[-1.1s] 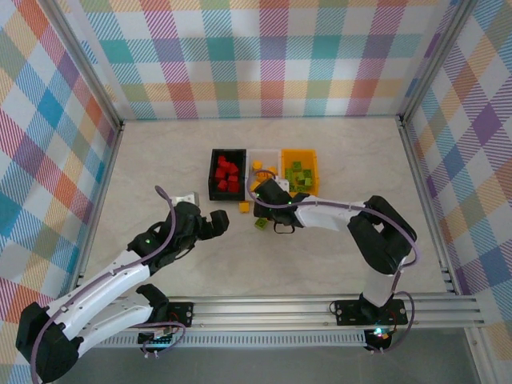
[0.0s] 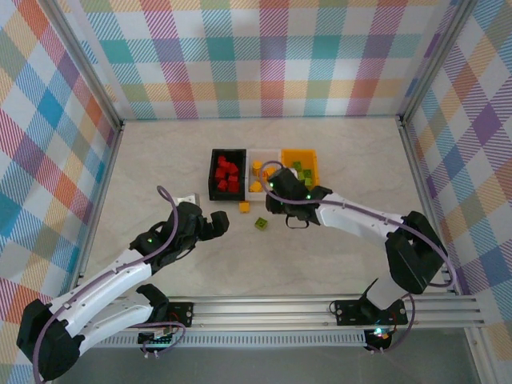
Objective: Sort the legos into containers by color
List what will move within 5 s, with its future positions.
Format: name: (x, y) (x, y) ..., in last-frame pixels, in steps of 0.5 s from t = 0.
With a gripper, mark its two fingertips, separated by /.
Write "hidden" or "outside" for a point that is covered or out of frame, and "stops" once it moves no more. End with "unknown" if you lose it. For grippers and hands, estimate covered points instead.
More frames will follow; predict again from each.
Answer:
robot's left gripper: (196, 223)/(222, 217) (195, 227)/(221, 220) (192, 227)/(219, 220) (190, 226)/(217, 219) (190, 226)/(217, 219) (191, 227)/(217, 219) (193, 226)/(219, 218) (199, 226)/(225, 221) (228, 220)/(251, 221) (236, 211)/(252, 212) (240, 210)/(247, 210)
robot's right gripper: (272, 200)/(281, 200) (262, 167)/(273, 168) (256, 178)/(274, 176) (253, 225)/(270, 219) (252, 225)/(266, 218) (258, 219)/(267, 215) (295, 173)/(305, 172) (286, 168)/(305, 168) (283, 187)/(302, 185) stops

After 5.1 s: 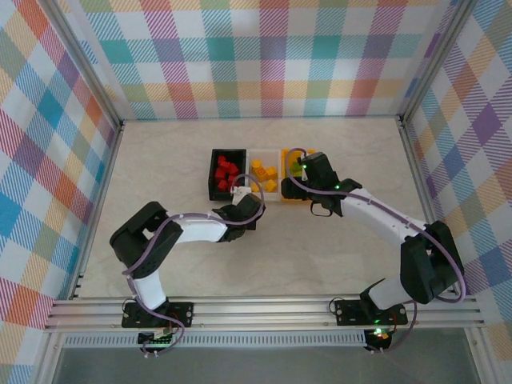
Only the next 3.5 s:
robot's left gripper: (239, 211)/(246, 212) (258, 186)/(266, 186) (254, 180)/(277, 178) (202, 170)/(231, 165) (150, 188)/(178, 182) (160, 194)/(187, 190) stops
robot's right gripper: (286, 186)/(306, 185) (292, 194)/(311, 194) (296, 192)/(317, 192) (303, 191)/(330, 193) (315, 190)/(343, 194) (334, 181)/(363, 186) (345, 188)/(372, 192) (340, 185)/(366, 186)

